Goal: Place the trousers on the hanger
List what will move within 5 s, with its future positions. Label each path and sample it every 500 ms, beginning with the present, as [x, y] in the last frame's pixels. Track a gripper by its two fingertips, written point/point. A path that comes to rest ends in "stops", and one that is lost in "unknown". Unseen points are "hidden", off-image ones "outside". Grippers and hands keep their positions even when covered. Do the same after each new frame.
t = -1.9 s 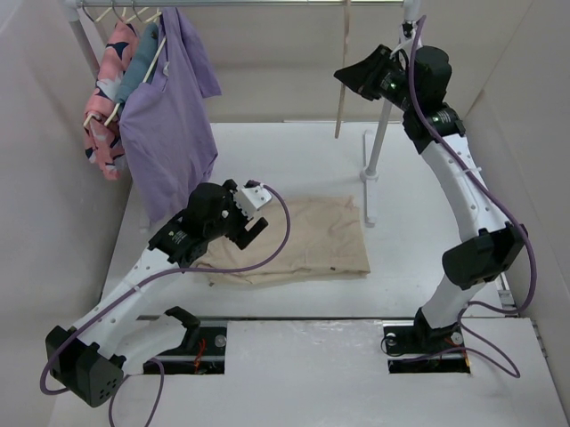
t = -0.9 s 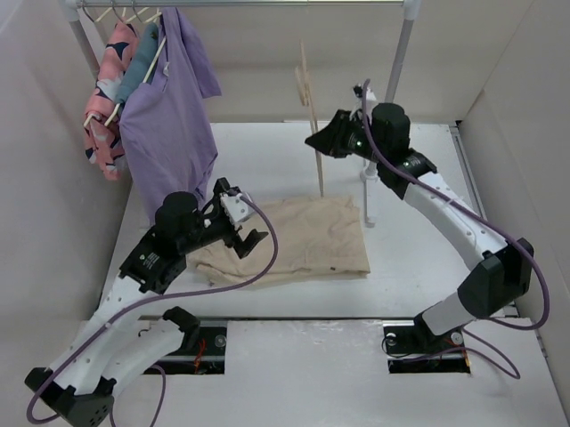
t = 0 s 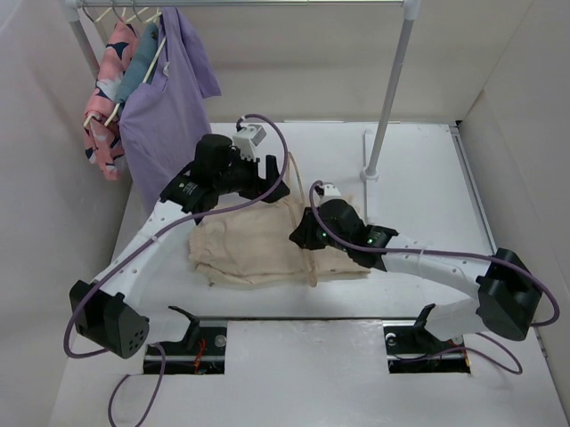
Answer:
beige hanger: [301, 218] [296, 225] [285, 234] [279, 237] [282, 239] [283, 238] [279, 241] [280, 241] [278, 240] [278, 234] [279, 232]
beige trousers: [283, 240] [283, 240] [283, 240] [283, 240] [289, 238] [267, 246] [261, 245] [263, 242] [260, 244] stops
robot's left gripper: [266, 184]/[289, 190] [270, 197]/[272, 198] [253, 206]/[256, 206] [241, 213]/[244, 212] [241, 216]/[243, 215] [246, 214]/[249, 213] [245, 214]/[248, 213] [241, 215]/[244, 214] [242, 212]/[244, 212] [255, 201]/[258, 200] [254, 201]/[256, 200]
robot's right gripper: [290, 236]/[294, 235] [289, 245]/[292, 245] [297, 237]/[324, 236] [346, 245]/[371, 257] [359, 238]/[359, 238] [291, 248]/[291, 248] [270, 256]/[277, 254] [278, 215]/[285, 211] [270, 229]/[270, 229] [264, 223]/[264, 223] [285, 212]/[290, 211]

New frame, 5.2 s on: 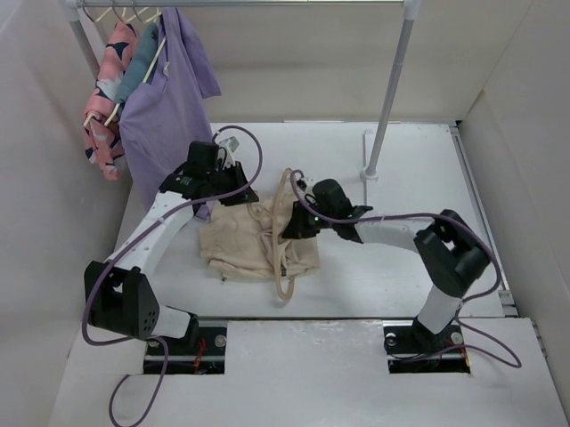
beige hanger: [280, 232] [281, 232] [283, 231] [285, 230] [293, 225] [302, 218] [303, 218] [315, 216] [319, 217] [311, 222] [315, 224]
beige trousers: [258, 239] [257, 238] [258, 238] [259, 238] [265, 237] [272, 234] [272, 234] [273, 231] [267, 231] [259, 234] [261, 234]
robot's left gripper: [256, 199]/[258, 198] [260, 196]/[263, 195] [260, 196]/[263, 195] [261, 197]/[263, 196] [250, 196]/[274, 197] [264, 213]/[281, 225] [269, 222]/[286, 235] [274, 226]/[276, 228] [275, 197]/[276, 199] [273, 191]/[275, 193] [255, 196]/[257, 198]
robot's right gripper: [282, 236]/[282, 236] [279, 245]/[283, 244] [276, 234]/[292, 229] [269, 238]/[286, 236] [282, 233]/[286, 233] [291, 228]/[294, 228] [291, 226]/[294, 226] [297, 226]/[300, 226] [320, 215]/[321, 216] [301, 224]/[302, 225] [312, 226]/[313, 227]

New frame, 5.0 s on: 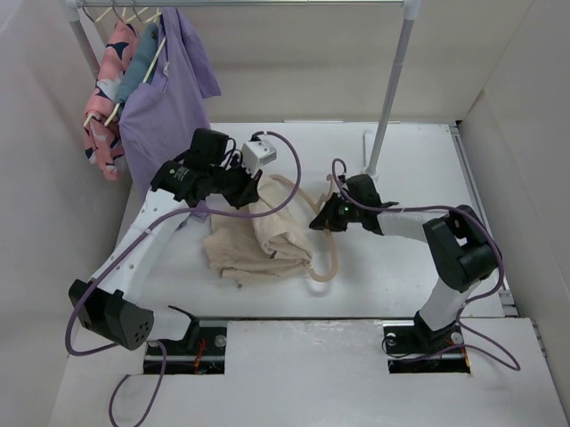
beige hanger: [314, 224] [325, 219] [337, 202] [351, 167] [354, 165] [354, 177] [350, 184] [351, 181] [353, 175] [363, 167] [369, 109]
beige trousers: [259, 234] [280, 231] [305, 218] [331, 189] [329, 190] [328, 201] [319, 213] [327, 212] [329, 209] [348, 196] [351, 134]
robot's left gripper: [257, 196]/[259, 198] [234, 238]/[235, 240] [226, 214]/[237, 234] [269, 163]/[279, 186] [312, 107]/[320, 140] [334, 97]/[338, 133] [342, 124]/[341, 130] [338, 121]/[337, 127] [336, 120]/[336, 127] [331, 105]/[333, 130] [299, 119]/[312, 148]
robot's right gripper: [312, 226]/[313, 227] [320, 220]/[321, 220] [329, 207]/[330, 207] [342, 168]/[344, 168] [345, 166]/[347, 166] [341, 178]/[342, 178] [336, 179]/[338, 178] [352, 186]/[366, 184] [357, 186]/[358, 186] [366, 177]/[367, 177] [375, 112]/[376, 112]

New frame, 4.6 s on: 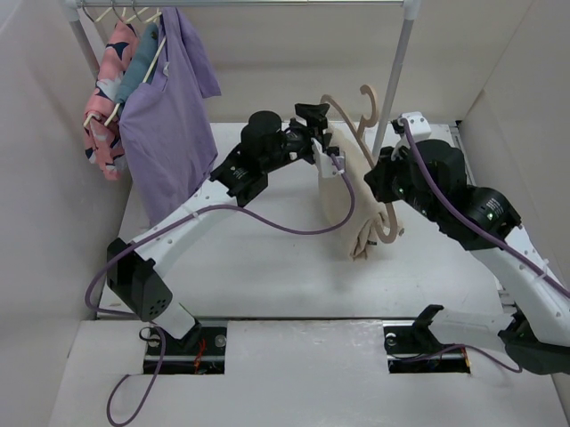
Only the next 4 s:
beige hanger: [365, 165] [370, 98] [366, 67] [360, 65] [358, 67] [361, 70] [364, 70] [360, 74] [357, 72]
beige trousers: [353, 193] [351, 122] [341, 92] [336, 99] [339, 111] [343, 117] [346, 109] stops
robot's left gripper: [329, 106]/[331, 132] [295, 124]/[308, 153] [278, 143]/[292, 170] [274, 146]/[288, 173] [262, 169]/[281, 193] [215, 211]/[243, 216] [194, 212]/[223, 208] stops
robot's right gripper: [367, 174]/[368, 174] [377, 101]/[378, 101] [367, 70]/[368, 69] [361, 77]/[362, 76] [367, 96]/[404, 93] [410, 193]/[439, 206] [422, 221]/[444, 243] [415, 219]/[439, 241] [417, 217]/[441, 239]

